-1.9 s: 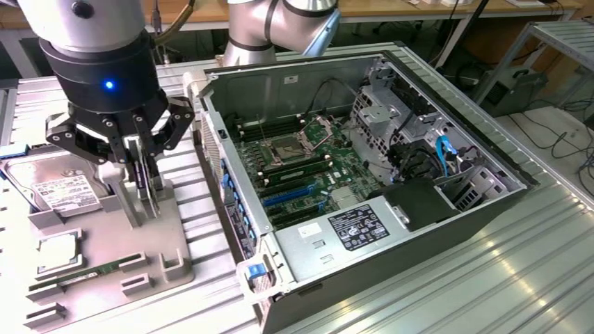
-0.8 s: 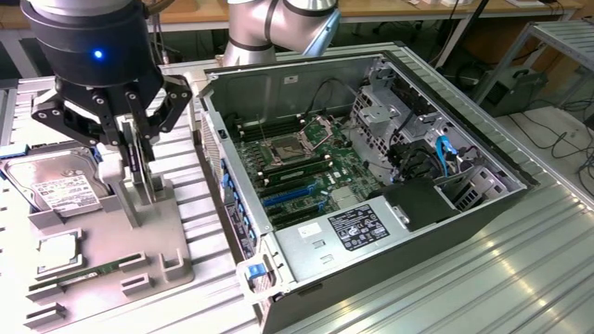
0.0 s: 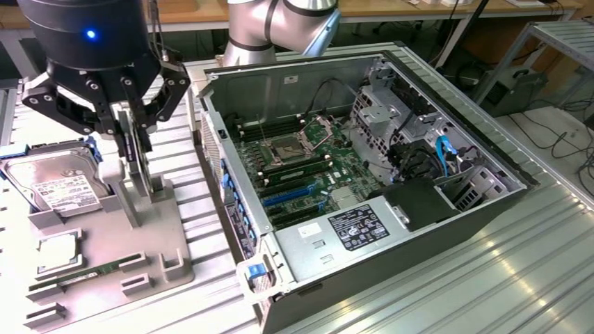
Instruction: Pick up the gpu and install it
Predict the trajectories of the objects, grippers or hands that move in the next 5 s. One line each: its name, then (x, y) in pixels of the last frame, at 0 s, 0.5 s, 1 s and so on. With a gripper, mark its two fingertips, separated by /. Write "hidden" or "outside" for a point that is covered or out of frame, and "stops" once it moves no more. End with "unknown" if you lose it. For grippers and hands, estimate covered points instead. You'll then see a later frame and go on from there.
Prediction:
graphics card with black fan: (134, 148) (130, 138) (128, 131) (126, 126) (127, 126) (127, 126) (129, 126) (130, 127) (136, 127) (144, 126) (147, 125)
gripper: (145, 147)/(127, 150) (142, 140)/(125, 143) (140, 133)/(122, 136) (139, 129)/(121, 133) (139, 129)/(121, 133) (140, 129)/(121, 133) (142, 129)/(124, 132) (144, 133)/(126, 136) (146, 132)/(128, 136) (154, 131)/(136, 134) (157, 130)/(139, 134)

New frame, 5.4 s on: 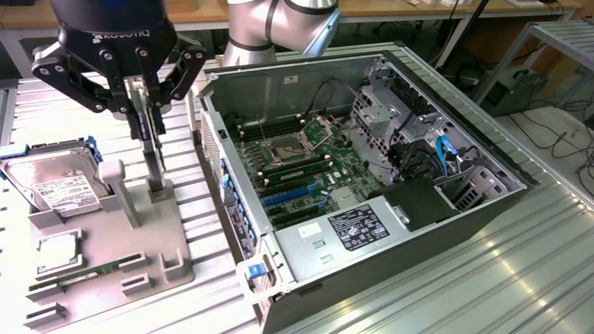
graphics card with black fan: (148, 125) (151, 125) (154, 124) (157, 124) (160, 123) (163, 123) (167, 122) (171, 122) (175, 122) (179, 121) (183, 121)
gripper: (158, 130)/(141, 133) (161, 130)/(144, 133) (164, 129)/(147, 132) (167, 129)/(149, 132) (169, 128)/(152, 131) (173, 127)/(156, 131) (176, 127)/(159, 130) (180, 126)/(163, 129) (183, 126)/(166, 129) (186, 125)/(169, 128) (190, 124)/(173, 128)

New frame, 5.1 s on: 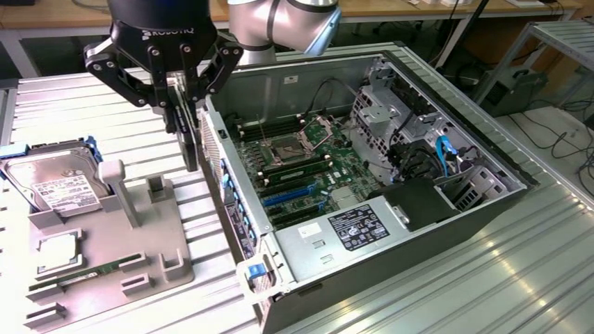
graphics card with black fan: (184, 121) (187, 120) (191, 120) (196, 119) (200, 119) (203, 118) (207, 118) (212, 117) (216, 116) (221, 116) (229, 115)
gripper: (190, 124)/(174, 127) (194, 124)/(177, 127) (197, 123)/(181, 126) (202, 122)/(186, 125) (206, 122)/(190, 125) (210, 121)/(194, 124) (213, 120)/(198, 123) (217, 120)/(202, 123) (222, 119)/(207, 122) (227, 118)/(212, 121) (234, 118)/(219, 121)

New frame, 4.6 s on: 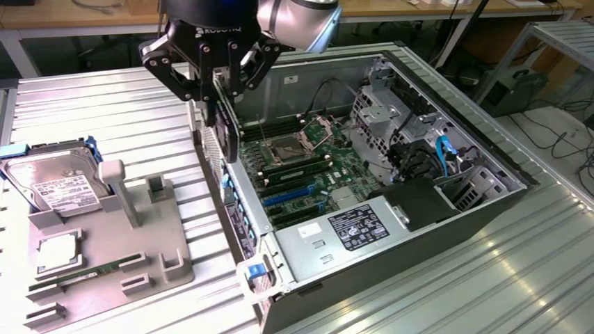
graphics card with black fan: (223, 116) (231, 115) (238, 114) (245, 113) (252, 113) (257, 112) (263, 112) (269, 111) (274, 110) (280, 110) (285, 109)
gripper: (228, 118)/(213, 121) (236, 117)/(221, 120) (241, 117)/(227, 120) (247, 116)/(233, 119) (254, 115)/(240, 118) (259, 114)/(245, 117) (265, 113)/(252, 116) (271, 112)/(258, 115) (277, 112)/(264, 115) (283, 111)/(270, 114) (287, 110)/(275, 113)

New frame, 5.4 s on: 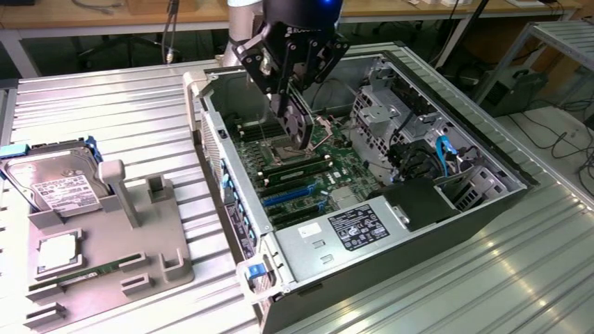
graphics card with black fan: (290, 109) (294, 108) (300, 107) (307, 105) (311, 105) (317, 104) (324, 102) (332, 100) (338, 99) (342, 97) (344, 96)
gripper: (291, 110)/(279, 113) (296, 109)/(284, 112) (302, 108)/(290, 111) (309, 107)/(297, 110) (314, 107)/(303, 110) (320, 106)/(309, 109) (326, 105)/(315, 108) (334, 104)/(324, 106) (341, 103)/(331, 105) (347, 102)/(337, 105) (347, 102)/(337, 105)

